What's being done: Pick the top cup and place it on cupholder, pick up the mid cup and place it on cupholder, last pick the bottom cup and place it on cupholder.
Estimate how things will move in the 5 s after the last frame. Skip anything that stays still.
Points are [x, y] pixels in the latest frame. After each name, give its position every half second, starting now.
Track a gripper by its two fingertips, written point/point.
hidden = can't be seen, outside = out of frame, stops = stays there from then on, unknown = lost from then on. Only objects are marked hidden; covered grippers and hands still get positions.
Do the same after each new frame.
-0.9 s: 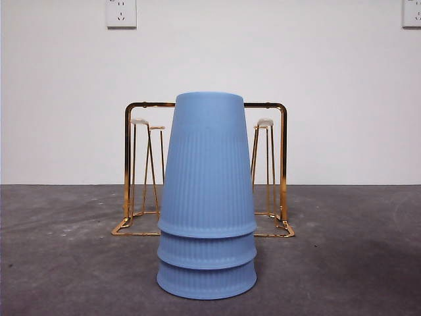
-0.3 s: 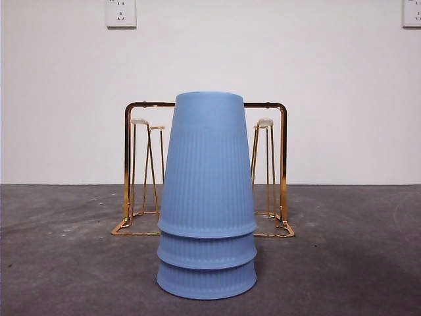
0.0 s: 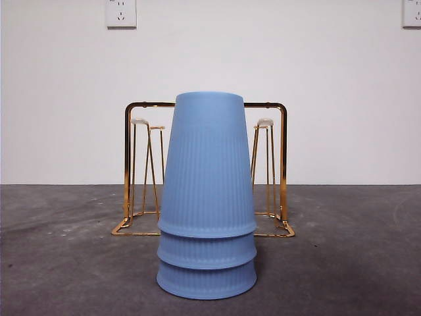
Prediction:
blue ribbed cup: [208, 166] [208, 166] [208, 166] [208, 166] [208, 166] [208, 166] [209, 166] [209, 165] [211, 116] [230, 42] [271, 60]
right gripper: outside outside outside [350, 0]/[388, 6] [255, 11]/[300, 24] [188, 53]/[235, 90] [186, 88]/[231, 111] [185, 105]/[228, 120] [188, 55]/[232, 73] outside [254, 17]/[289, 26]

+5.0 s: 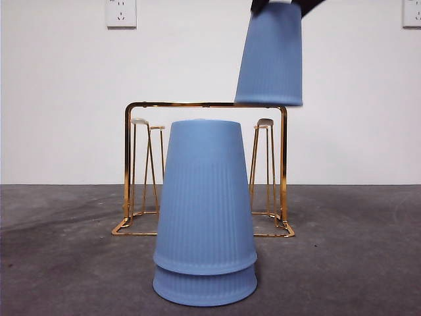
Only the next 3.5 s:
blue ribbed cup: [272, 56] [266, 146] [268, 161] stops
right gripper: [254, 13]/[289, 22] [246, 108]/[278, 113] [246, 117]/[281, 123] [285, 24]/[323, 47] [318, 35]/[358, 68] [331, 37]/[372, 70] [337, 39]/[380, 72] [337, 39]/[380, 72]
left gripper: outside outside outside outside [147, 18]/[107, 38] [203, 93]/[159, 104] [234, 135]/[188, 140] [234, 136]/[189, 140]

